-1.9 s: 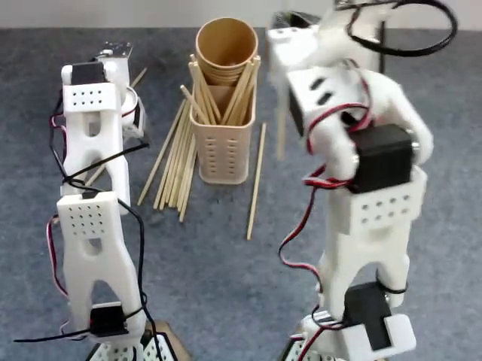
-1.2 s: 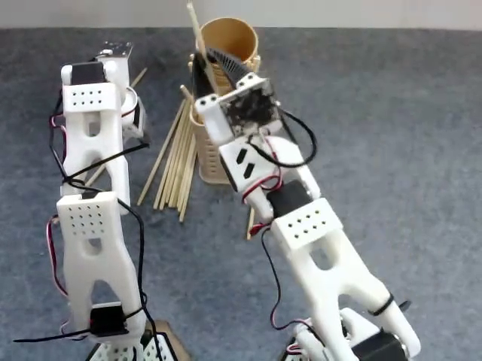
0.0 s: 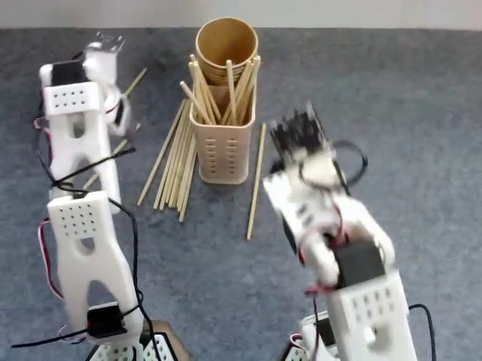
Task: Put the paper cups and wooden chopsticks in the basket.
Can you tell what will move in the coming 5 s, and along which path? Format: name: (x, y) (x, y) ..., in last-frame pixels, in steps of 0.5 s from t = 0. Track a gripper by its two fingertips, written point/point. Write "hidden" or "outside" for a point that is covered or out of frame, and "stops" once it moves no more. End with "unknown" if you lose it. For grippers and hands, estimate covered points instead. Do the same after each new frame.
wooden chopstick: (110, 158) (110, 158) (103, 157) (99, 156) (92, 156) (92, 160) (86, 144) (99, 94) (128, 62) (156, 49) (183, 52)
left gripper: (102, 136)/(117, 144) (92, 142)/(107, 152) (88, 144)/(103, 154) (85, 143)/(100, 154) (78, 146)/(93, 154) (83, 150)/(93, 155) (83, 124)/(89, 126) (94, 70)/(101, 70) (121, 49)/(131, 48) (150, 52)/(163, 52) (181, 12)/(198, 13)
right gripper: (274, 129)/(295, 117) (277, 217)/(293, 209) (277, 236)/(292, 228) (275, 236)/(290, 229) (275, 236)/(290, 229) (275, 236)/(290, 229) (275, 237)/(290, 230) (274, 238)/(289, 231) (272, 239)/(287, 232) stops

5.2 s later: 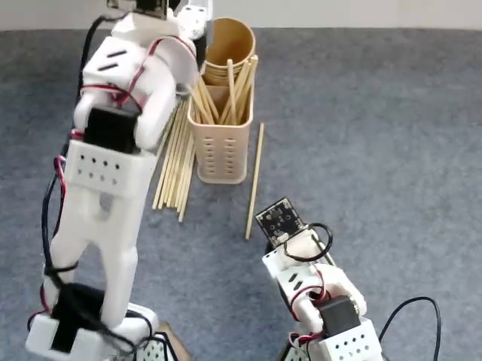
wooden chopstick: (182, 56) (136, 123) (136, 123) (136, 123) (136, 123) (135, 120) (125, 114) (99, 110) (90, 114) (97, 121) (104, 129)
wooden chopstick: hidden (112, 115) (112, 115) (112, 115) hidden (112, 115) (105, 112) (93, 111) (87, 114) (94, 121) (101, 128)
left gripper: (183, 0)/(203, 0) (47, 113)/(65, 114) (84, 132)/(99, 139) (104, 141)/(116, 149) (116, 146)/(127, 153) (108, 144)/(120, 148) (94, 135)/(107, 139) (78, 129)/(90, 132) (84, 135)/(90, 137) (88, 143)/(95, 145) (92, 150)/(99, 153)

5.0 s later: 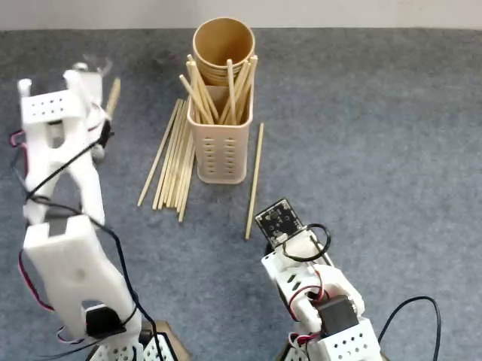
wooden chopstick: (104, 129) (145, 99) (186, 68) (209, 64) (207, 99) (206, 120) stops
wooden chopstick: (101, 128) (142, 98) (183, 68) (206, 64) (204, 101) (203, 123) stops
left gripper: (92, 150)/(99, 153) (135, 107)/(143, 109) (179, 64)/(187, 64) (179, 50)/(189, 50) (113, 82)/(128, 82) (91, 111)/(108, 112) (134, 135)/(148, 140) (153, 139)/(166, 145) (154, 138)/(167, 144) (154, 142)/(167, 147) (157, 145)/(169, 150)
right gripper: (270, 241)/(285, 234) (268, 242)/(283, 234) (267, 243)/(282, 235) (266, 244)/(281, 235) (266, 244)/(281, 235) (277, 241)/(293, 234) (306, 234)/(322, 230) (317, 232)/(333, 229) stops

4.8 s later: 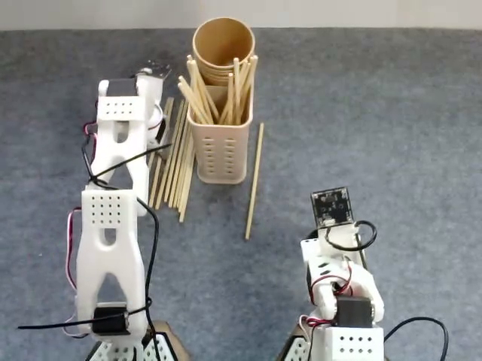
wooden chopstick: (160, 153) (166, 151) (163, 124) (155, 79) (196, 49) (221, 50) (232, 88) (241, 118) stops
wooden chopstick: (165, 153) (170, 152) (168, 125) (160, 80) (200, 49) (225, 50) (232, 90) (238, 122) stops
left gripper: (154, 145)/(166, 150) (162, 146)/(172, 150) (160, 127)/(169, 130) (151, 96)/(161, 99) (193, 6)/(208, 8) (219, 25)/(232, 25) (148, 59)/(168, 58) (104, 99)/(126, 98) (154, 150)/(168, 154) (158, 150)/(172, 154) (162, 150)/(175, 154)

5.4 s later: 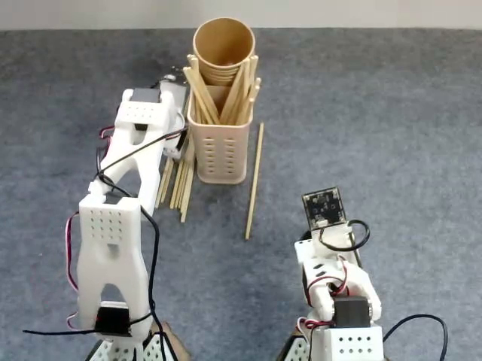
wooden chopstick: (169, 154) (171, 144) (165, 104) (170, 67) (215, 50) (222, 54) (231, 97) (236, 126) stops
wooden chopstick: (174, 150) (175, 142) (171, 101) (177, 63) (220, 48) (227, 53) (235, 98) (240, 128) stops
left gripper: (166, 150)/(178, 154) (167, 147)/(177, 151) (161, 111)/(173, 115) (168, 68)/(181, 71) (213, 15)/(228, 17) (219, 37)/(233, 38) (209, 33)/(230, 35) (142, 87)/(164, 89) (120, 133)/(138, 136) (150, 147)/(166, 152) (168, 152)/(183, 157)

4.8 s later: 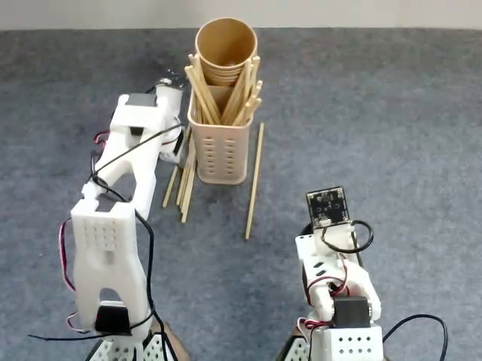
wooden chopstick: (180, 156) (180, 156) (180, 156) (177, 150) (157, 120) (100, 64) (160, 81) (217, 51) (221, 54) (218, 62) (203, 99)
wooden chopstick: (188, 153) (188, 153) (186, 153) (181, 147) (160, 118) (103, 60) (164, 77) (221, 50) (225, 52) (223, 60) (212, 98)
left gripper: (168, 156)/(182, 161) (169, 146)/(183, 150) (174, 156)/(187, 161) (172, 151)/(181, 155) (151, 129)/(161, 132) (97, 81)/(106, 82) (149, 107)/(160, 110) (222, 21)/(236, 24) (221, 41)/(234, 43) (199, 45)/(216, 46) (97, 46)/(124, 44)

